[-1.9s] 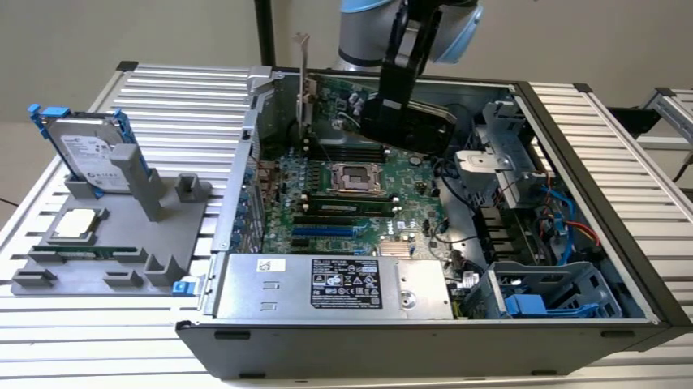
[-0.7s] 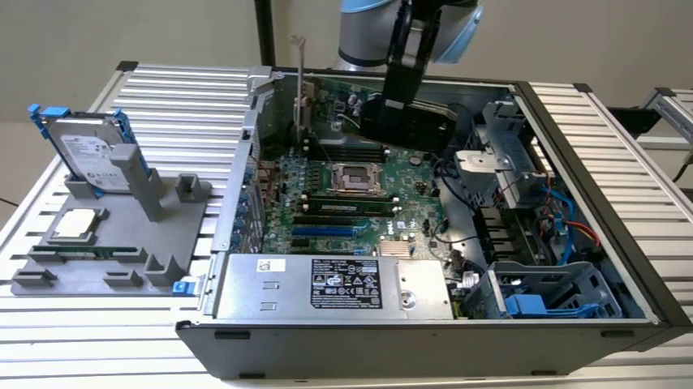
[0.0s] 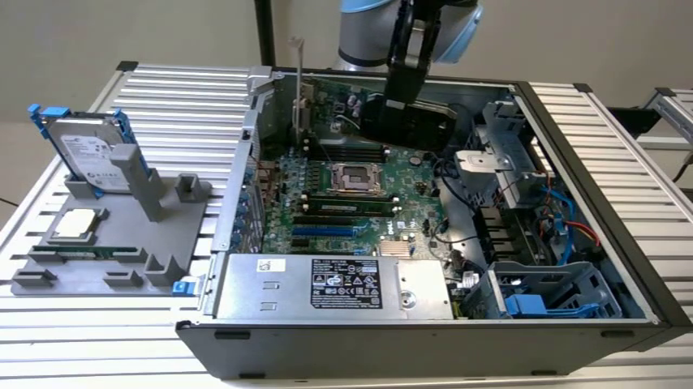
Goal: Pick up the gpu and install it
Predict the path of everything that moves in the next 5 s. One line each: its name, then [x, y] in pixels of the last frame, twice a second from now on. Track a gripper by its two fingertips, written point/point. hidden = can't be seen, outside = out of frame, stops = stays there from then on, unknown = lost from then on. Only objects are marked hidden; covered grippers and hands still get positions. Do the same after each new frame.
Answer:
graphics card: [378, 111] [377, 112] [376, 113] [376, 113] [376, 114] [376, 115] [376, 117] [377, 119] [378, 123] [379, 126] [379, 129]

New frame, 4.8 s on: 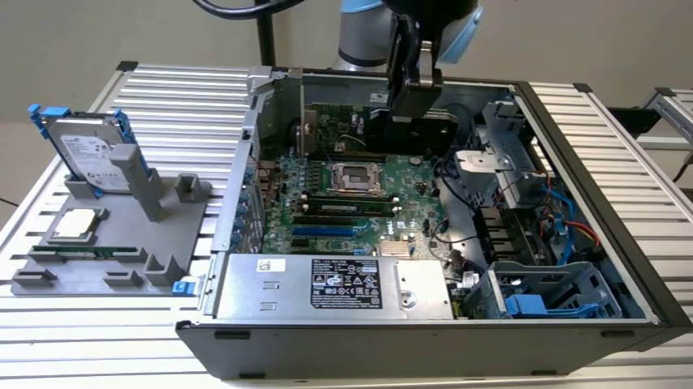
graphics card: [379, 129] [379, 129] [379, 131] [379, 133] [378, 136] [377, 138] [377, 140] [376, 141] stops
gripper: [393, 128]/[393, 128] [393, 128]/[393, 128] [393, 130]/[393, 130] [392, 133]/[392, 133] [392, 135]/[392, 135] [391, 137]/[391, 137] [391, 139]/[391, 139] stops

